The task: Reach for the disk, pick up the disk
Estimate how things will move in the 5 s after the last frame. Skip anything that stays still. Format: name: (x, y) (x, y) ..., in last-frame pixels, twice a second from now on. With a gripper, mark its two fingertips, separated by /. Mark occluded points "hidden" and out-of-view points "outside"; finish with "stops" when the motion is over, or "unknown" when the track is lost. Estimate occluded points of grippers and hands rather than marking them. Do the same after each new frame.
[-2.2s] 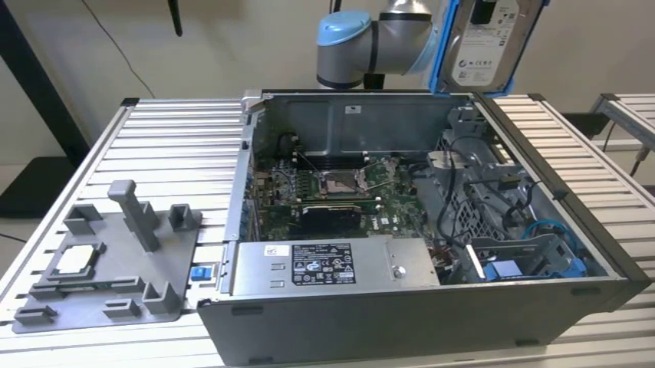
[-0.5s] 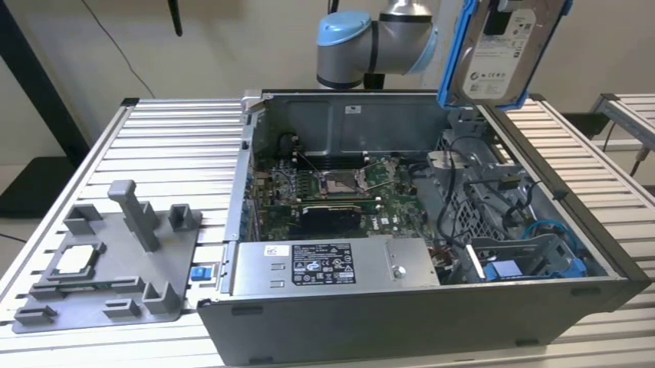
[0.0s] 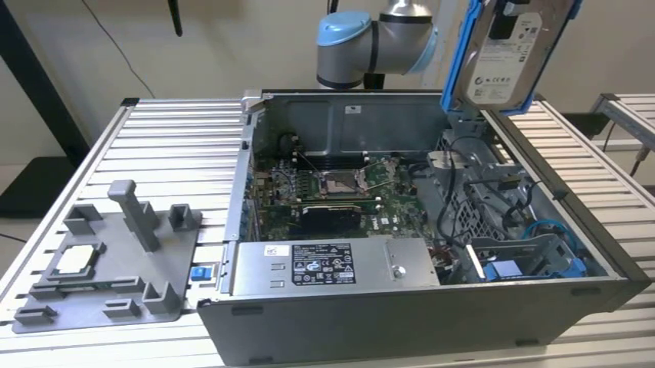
hard disk in blue caddy: (513, 39) (518, 44) (523, 48) (529, 52) (530, 53) (532, 55) (537, 59) (545, 67) (551, 76) (555, 80) (557, 82)
gripper: (492, 33)/(492, 33) (497, 37)/(497, 37) (502, 41)/(502, 41) (507, 45)/(507, 45) (508, 46)/(508, 46) (508, 47)/(508, 47) (513, 51)/(513, 51) (522, 58)/(522, 58) (529, 65)/(529, 65) (535, 70)/(535, 70) (536, 70)/(536, 70)

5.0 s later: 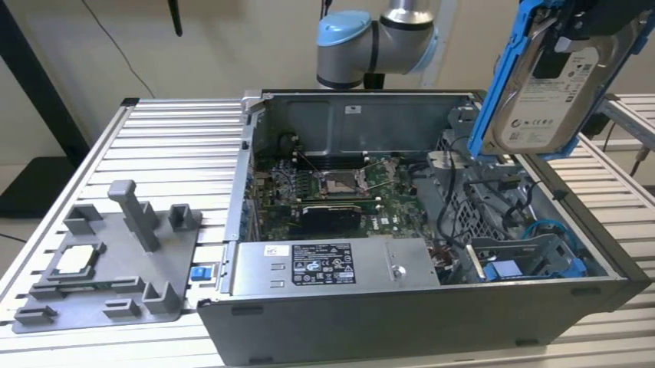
hard disk in blue caddy: (557, 82) (558, 83) (559, 85) (559, 86) (562, 94) (564, 107) (567, 119) (571, 133) (576, 146) (579, 156) (580, 163)
gripper: (536, 70)/(536, 70) (536, 70)/(536, 70) (536, 70)/(536, 70) (538, 73)/(538, 73) (544, 79)/(544, 79) (548, 90)/(548, 90) (552, 106)/(552, 106) (553, 121)/(553, 121) (559, 136)/(559, 136) (566, 151)/(566, 151) (566, 152)/(566, 152)

